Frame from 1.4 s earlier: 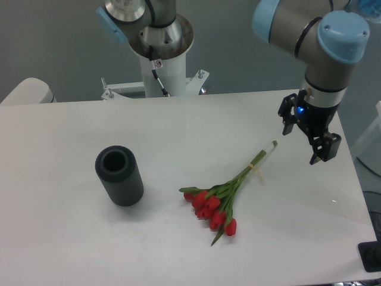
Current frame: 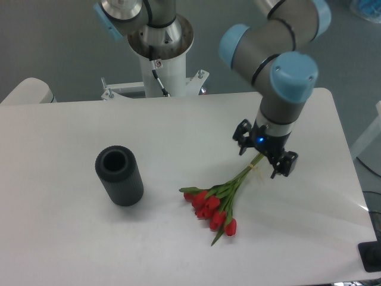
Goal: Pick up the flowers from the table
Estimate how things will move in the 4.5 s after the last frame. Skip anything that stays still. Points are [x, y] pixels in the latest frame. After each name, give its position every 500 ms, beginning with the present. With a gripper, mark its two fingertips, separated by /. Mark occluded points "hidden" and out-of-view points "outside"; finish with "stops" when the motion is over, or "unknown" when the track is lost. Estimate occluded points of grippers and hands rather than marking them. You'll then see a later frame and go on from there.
red tulip bouquet: [225, 194] [225, 194] [225, 194] [225, 194] [225, 194] [225, 194] [223, 193] [223, 195] [226, 201] [220, 204]
gripper: [273, 174]/[243, 153] [254, 181]/[225, 166] [246, 190]/[218, 174] [241, 195]/[215, 178] [239, 197]/[213, 181] [239, 196]/[213, 181] [232, 194]/[220, 187] [232, 194]/[225, 190] [238, 201]/[231, 197] [230, 202]/[222, 197]

